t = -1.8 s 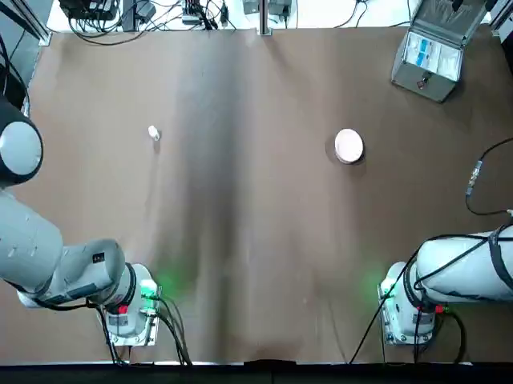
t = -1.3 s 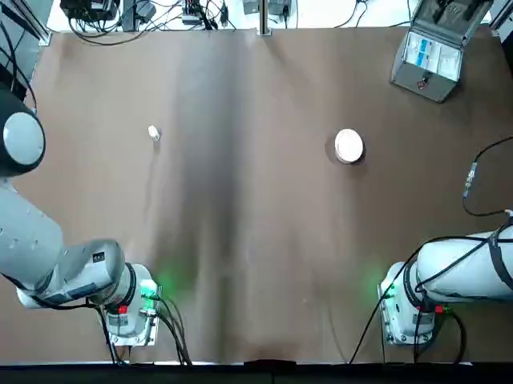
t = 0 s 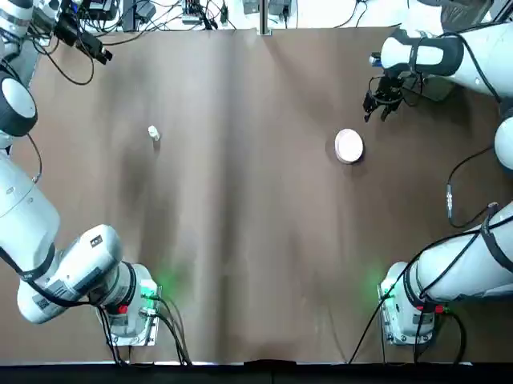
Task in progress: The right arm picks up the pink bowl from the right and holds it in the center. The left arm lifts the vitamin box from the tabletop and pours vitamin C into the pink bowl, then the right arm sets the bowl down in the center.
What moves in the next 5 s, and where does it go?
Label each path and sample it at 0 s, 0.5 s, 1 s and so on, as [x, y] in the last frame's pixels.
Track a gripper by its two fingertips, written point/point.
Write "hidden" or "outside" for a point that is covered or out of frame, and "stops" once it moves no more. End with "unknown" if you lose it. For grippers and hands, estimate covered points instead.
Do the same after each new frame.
pink bowl: [349, 146] [349, 146] [349, 146] [349, 146] [350, 148] [343, 137] [330, 116] [318, 95] [300, 82] [282, 71] [262, 87]
small white vitamin bottle: [154, 133] [154, 133] [154, 133] [154, 133] [154, 133] [154, 133] [154, 133] [154, 133] [154, 132] [154, 131] [157, 108]
left gripper: [111, 56]/[105, 63] [123, 72]/[118, 79] [135, 82]/[127, 96] [141, 88]/[132, 110] [146, 102]/[136, 125] [151, 112]/[142, 134] [158, 118]/[149, 140] [164, 124]/[156, 145] [164, 128]/[157, 144] [162, 131]/[157, 140] [164, 108]/[159, 118]
right gripper: [366, 122]/[382, 120] [362, 138]/[374, 138] [360, 145]/[368, 145] [360, 148]/[366, 149] [361, 149]/[365, 151] [355, 137]/[358, 139] [343, 117]/[346, 119] [332, 97]/[334, 99] [315, 85]/[317, 87] [297, 76]/[299, 78] [277, 92]/[279, 94]

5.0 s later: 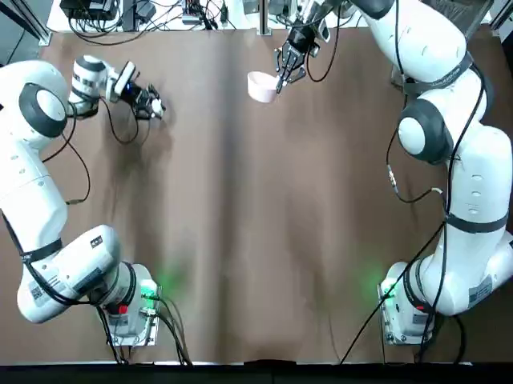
small white vitamin bottle: [157, 108] [174, 86] [193, 68] [212, 63] [229, 63] [240, 65] [246, 66] [248, 64] [250, 61] stops
left gripper: [164, 108]/[159, 118] [181, 88]/[176, 98] [200, 71]/[195, 81] [218, 66]/[213, 76] [234, 66]/[229, 76] [243, 69]/[240, 79] [247, 68]/[244, 79] [250, 66]/[246, 75] [253, 63]/[248, 72] stops

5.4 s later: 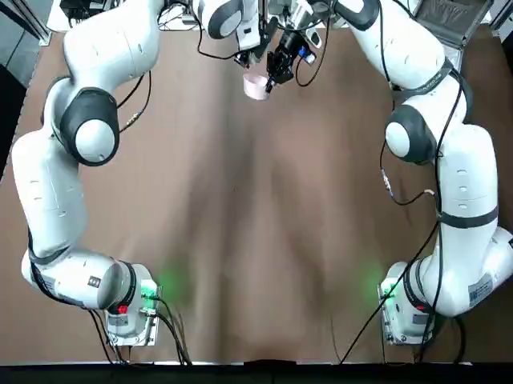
pink bowl: [256, 87] [256, 87] [256, 87] [256, 87] [256, 87] [256, 88] [256, 89] [256, 91] [256, 95] [257, 99] [258, 103]
small white vitamin bottle: [254, 58] [254, 59] [254, 61] [255, 63] [256, 64] [256, 65] [256, 66] [252, 72] [236, 54] [216, 31] [197, 8]
left gripper: [257, 61]/[247, 66] [258, 64]/[246, 65] [259, 69]/[246, 64] [259, 74]/[248, 64] [258, 77]/[249, 64] [256, 80]/[250, 65] [255, 82]/[250, 66] [255, 74]/[246, 78] [240, 55]/[232, 63] [222, 32]/[216, 41] [204, 9]/[199, 19]
right gripper: [266, 91]/[269, 93] [266, 91]/[269, 93] [266, 91]/[269, 93] [266, 91]/[269, 93] [266, 91]/[269, 93] [266, 92]/[269, 93] [266, 93]/[269, 94] [266, 95]/[269, 97] [267, 99]/[270, 101] [267, 103]/[270, 105] [268, 107]/[271, 109]

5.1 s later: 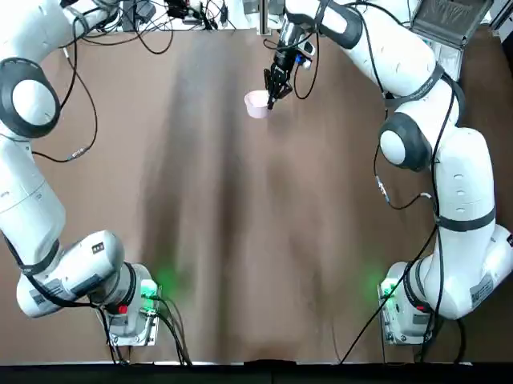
pink bowl: [258, 104] [262, 101] [266, 102] [266, 106] [267, 110] [267, 113] stops
small white vitamin bottle: [194, 5] [170, 20] [159, 51] [153, 86] [160, 101] [165, 113] stops
left gripper: [201, 6]/[197, 16] [177, 22]/[173, 34] [167, 53]/[163, 64] [161, 85]/[158, 96] [167, 100]/[165, 111] [172, 109]/[169, 122] [172, 107]/[169, 125] [169, 105]/[166, 127] [152, 94]/[148, 117] [143, 66]/[137, 87] [148, 44]/[142, 62]
right gripper: [268, 108]/[271, 110] [270, 107]/[273, 108] [274, 109]/[277, 110] [274, 113]/[277, 114] [274, 118]/[277, 118] [274, 121]/[277, 122] [273, 121]/[276, 122] [271, 119]/[276, 123] [269, 109]/[281, 123] [283, 87]/[300, 103] [310, 62]/[331, 74]

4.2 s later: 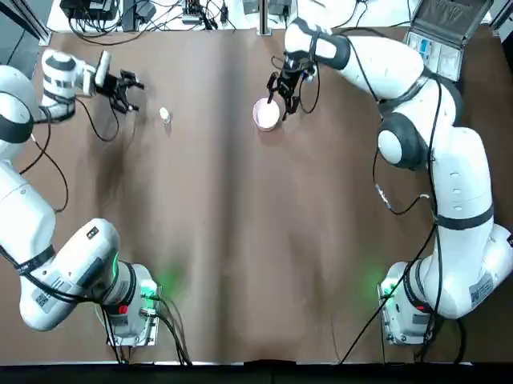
left gripper: [143, 86]/[138, 110] [143, 53]/[136, 72] [152, 39]/[147, 56] [162, 27]/[159, 41] [170, 18]/[168, 30] outside outside outside outside outside outside
right gripper: [269, 103]/[283, 121] [292, 76]/[311, 91] [322, 53]/[344, 63] [352, 30]/[378, 36] [374, 13]/[403, 16] outside outside outside outside outside outside

